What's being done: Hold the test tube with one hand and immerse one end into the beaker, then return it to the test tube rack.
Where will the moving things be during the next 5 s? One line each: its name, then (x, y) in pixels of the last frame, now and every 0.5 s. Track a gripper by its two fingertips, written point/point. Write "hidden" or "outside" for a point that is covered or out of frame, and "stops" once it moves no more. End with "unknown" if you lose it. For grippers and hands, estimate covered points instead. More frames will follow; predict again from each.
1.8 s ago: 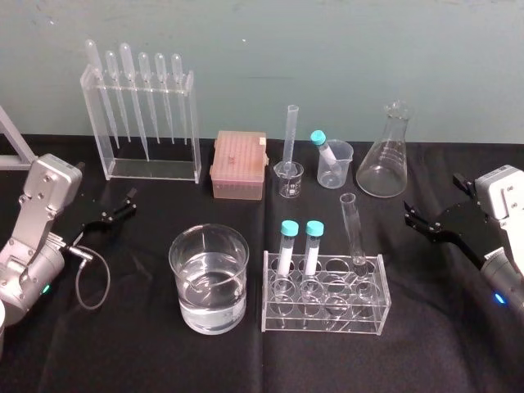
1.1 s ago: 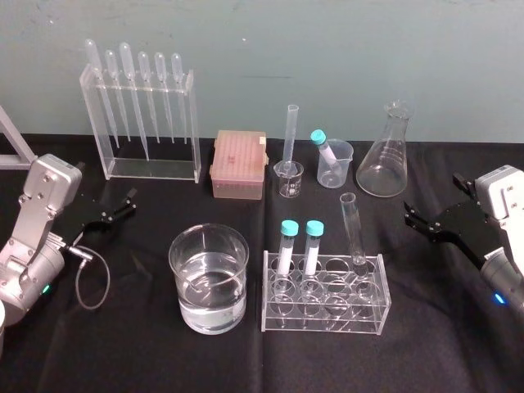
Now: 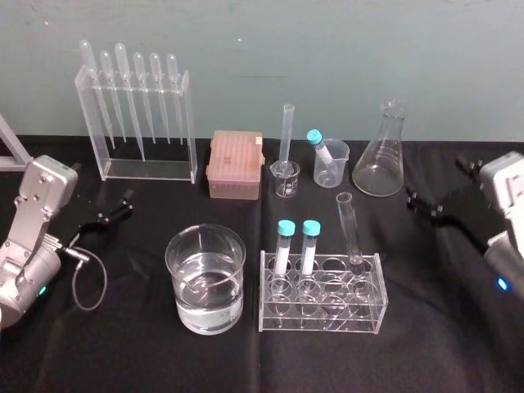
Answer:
robot's right gripper: (407, 181)/(455, 157) (380, 91)/(435, 56) (344, 95)/(397, 58) (326, 127)/(377, 93) (317, 173)/(365, 142) (317, 200)/(360, 171) (312, 210)/(353, 182) (310, 211)/(350, 184) (312, 208)/(347, 185) (323, 202)/(338, 191) (327, 200)/(337, 194)

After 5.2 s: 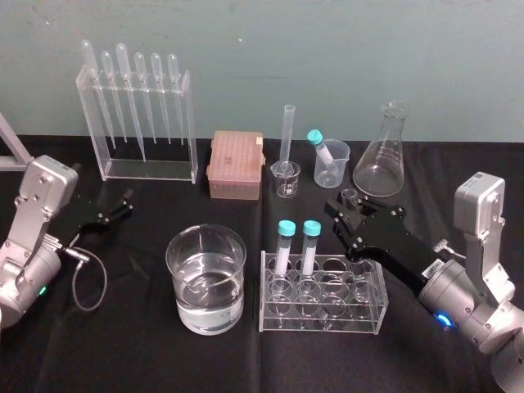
glass test tube: (355, 242) (355, 226) (361, 188) (359, 161) (351, 149) (348, 144) (349, 143) (330, 133) (283, 110) (241, 113) (206, 133)
robot's right gripper: (327, 200)/(337, 194) (328, 181)/(338, 174) (336, 140)/(346, 132) (340, 103)/(350, 95) (323, 97)/(333, 90) (325, 96)/(335, 89) (325, 96)/(335, 88) (324, 91)/(333, 83) (261, 55)/(269, 45) (201, 64)/(207, 53) (171, 86)/(177, 75)

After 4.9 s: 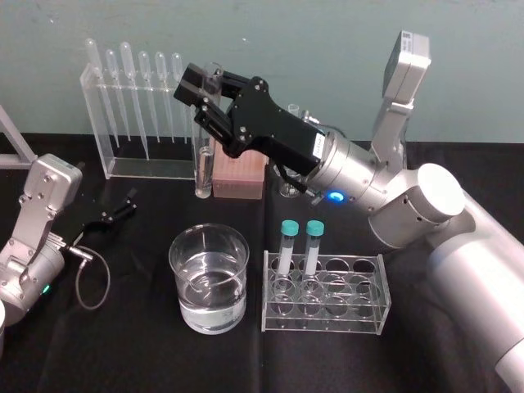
glass test tube: (207, 130) (203, 153) (202, 177) (202, 201) (202, 221) (202, 228) stops
robot's right gripper: (173, 84)/(179, 73) (169, 105)/(174, 95) (174, 139)/(180, 130) (172, 166)/(176, 157) (168, 182)/(172, 174) (169, 191)/(173, 183) stops

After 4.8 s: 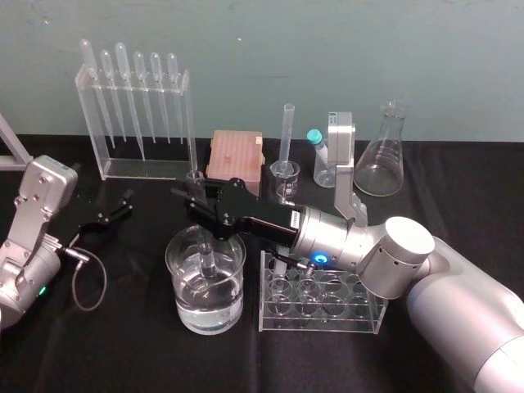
robot's right gripper: (169, 192)/(173, 184) (169, 192)/(173, 184) (169, 192)/(173, 184) (169, 192)/(173, 184) (169, 192)/(173, 184) (169, 192)/(173, 184) (169, 192)/(173, 184) (169, 192)/(173, 184) (169, 192)/(173, 184) (169, 192)/(173, 184) (156, 188)/(159, 179)

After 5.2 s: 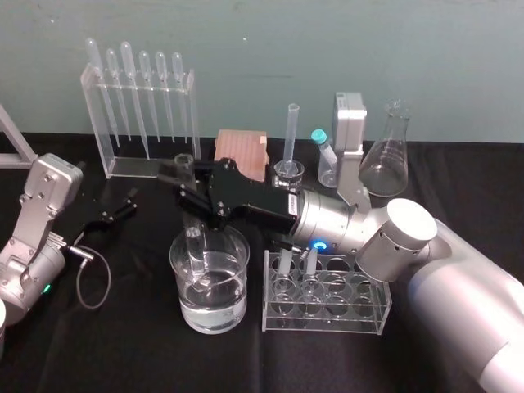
glass test tube: (192, 219) (211, 166) (296, 143) (363, 158) (366, 179) (368, 194) (367, 201) (367, 208) (370, 219) (368, 225) (363, 236)
robot's right gripper: (151, 180)/(154, 170) (168, 127)/(173, 113) (257, 98)/(266, 85) (334, 106)/(345, 97) (340, 128)/(350, 120) (353, 144)/(363, 137) (357, 150)/(366, 143) (346, 156)/(355, 150) (351, 168)/(359, 162) (350, 177)/(358, 171) (343, 186)/(351, 181)

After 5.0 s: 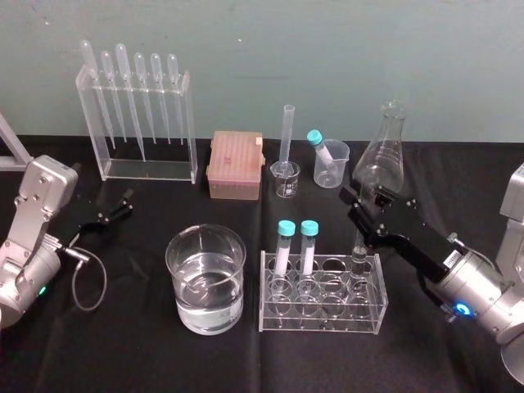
robot's right gripper: (343, 186)/(351, 181) (340, 192)/(348, 187) (338, 192)/(349, 185) (329, 196)/(356, 179) (327, 199)/(360, 178) (342, 154)/(383, 125) (436, 126)/(492, 106) (427, 154)/(469, 147) (364, 163)/(396, 155) (369, 162)/(402, 154) (371, 161)/(404, 153)

